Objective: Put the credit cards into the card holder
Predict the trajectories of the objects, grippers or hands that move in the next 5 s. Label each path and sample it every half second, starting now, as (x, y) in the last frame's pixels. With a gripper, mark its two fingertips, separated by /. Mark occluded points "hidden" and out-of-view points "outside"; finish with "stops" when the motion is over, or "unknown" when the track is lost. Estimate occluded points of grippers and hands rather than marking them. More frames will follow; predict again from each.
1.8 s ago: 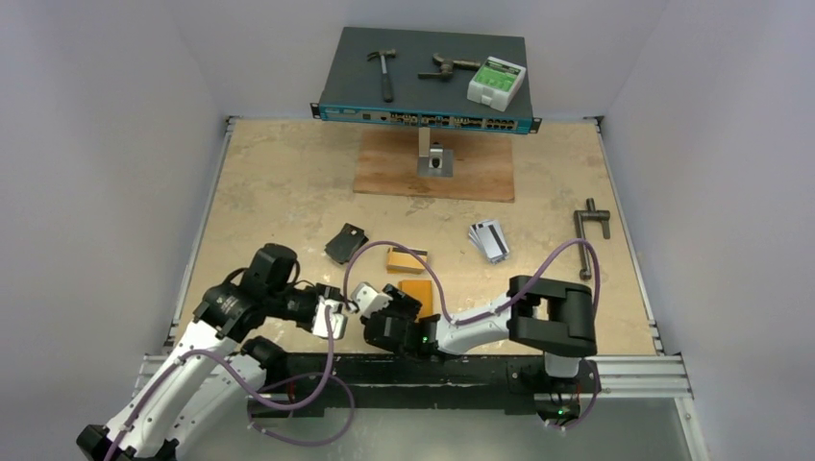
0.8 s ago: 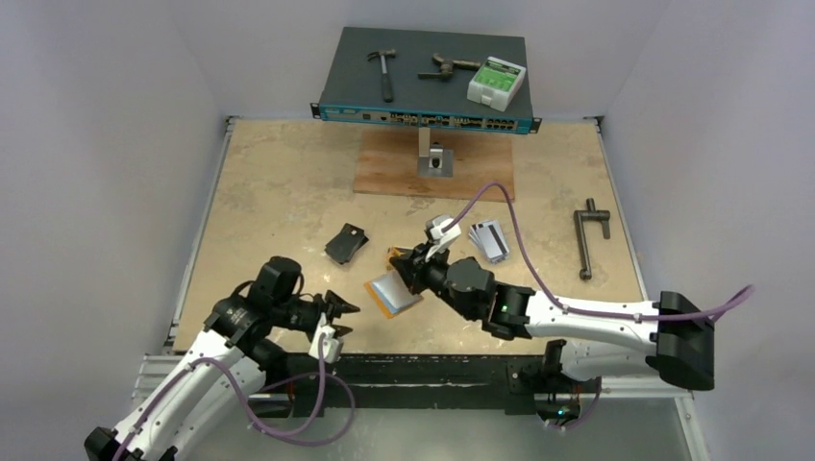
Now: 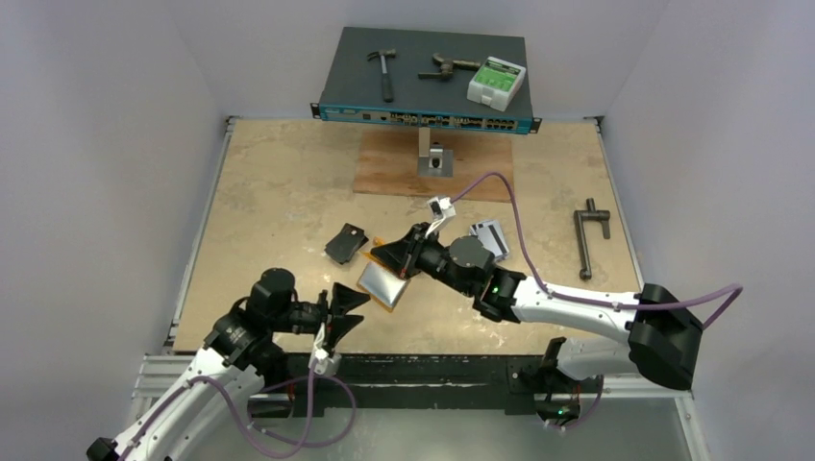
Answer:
orange card holder: (385, 279) (377, 271) (372, 268) (369, 262) (371, 261) (369, 291) (366, 328) (380, 325) (396, 320) (388, 326) (384, 330)
robot's left gripper: (370, 298)/(364, 317) (369, 287)/(369, 288) (365, 287)/(361, 301) (365, 275)/(365, 278) (362, 276)/(362, 277) (355, 304)/(355, 305) (350, 340)/(349, 341) (366, 334)/(365, 335) (384, 318)/(383, 319) (373, 332)/(372, 332) (362, 345)/(361, 346)
robot's right gripper: (372, 249)/(374, 249) (369, 241)/(370, 241) (364, 234)/(365, 234) (360, 230)/(360, 230) (368, 233)/(369, 233) (380, 253)/(400, 248) (394, 272)/(412, 259) (399, 302)/(408, 293) (398, 298)/(408, 290) (402, 309)/(415, 300) (396, 316)/(408, 307)

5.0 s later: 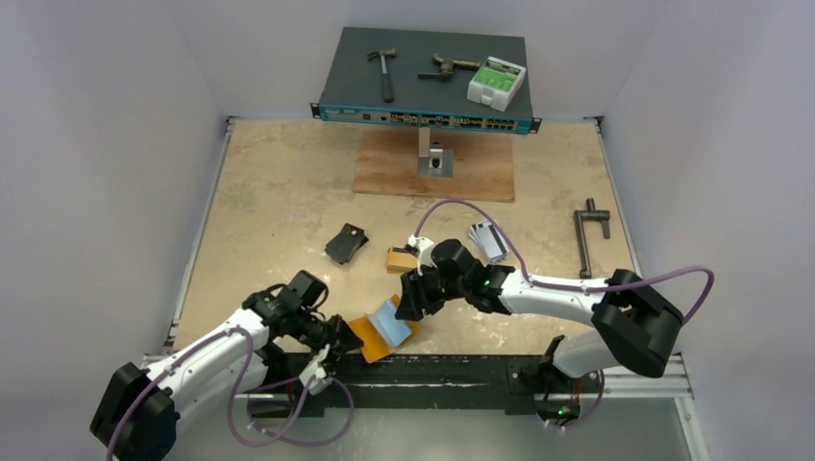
robot's left gripper: (362, 345)/(361, 346) (361, 345)/(360, 346) (360, 340)/(350, 348) (366, 327)/(357, 335) (383, 308)/(375, 316) (391, 318)/(387, 321) (382, 329)/(378, 332) (376, 343)/(371, 346) (387, 342)/(381, 344) stops
robot's right gripper: (396, 315)/(407, 307) (397, 315)/(405, 309) (402, 313)/(403, 312) (402, 315)/(403, 314) (403, 307)/(404, 307) (402, 313)/(403, 312) (401, 313)/(403, 312) (400, 318)/(403, 316) (405, 323)/(411, 319) (405, 293)/(408, 291) (398, 320)/(399, 319)

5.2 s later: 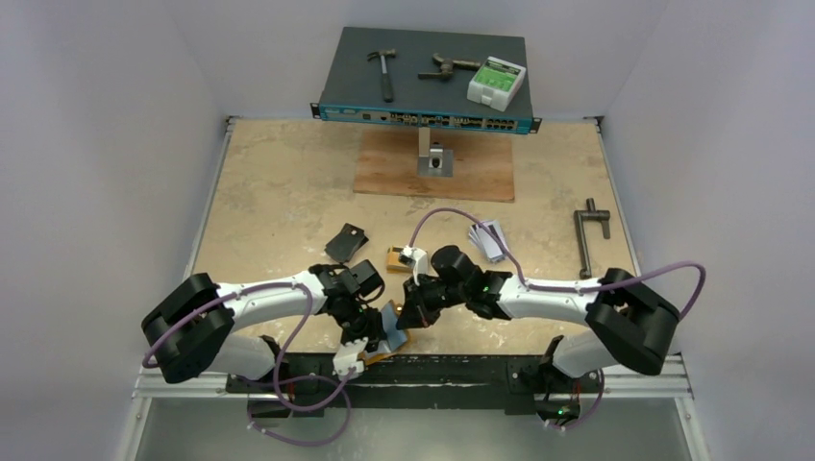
orange card holder: (386, 335) (392, 331) (392, 330) (396, 326) (402, 324) (405, 323) stops
robot's left gripper: (385, 338)/(379, 340) (390, 331)/(381, 334) (385, 335)/(376, 338) (397, 323)/(382, 328) (392, 289)/(379, 304) (339, 215)/(344, 235) (334, 210)/(344, 223) (336, 227)/(345, 238) (341, 234)/(346, 240) stops
robot's right gripper: (397, 325)/(397, 325) (406, 319)/(407, 318) (406, 319)/(407, 318) (411, 316)/(412, 315) (393, 283)/(399, 279) (370, 240)/(393, 232) (362, 227)/(381, 222) (362, 221)/(378, 218) (363, 226)/(379, 223) (358, 234)/(374, 232) (350, 238)/(361, 240)

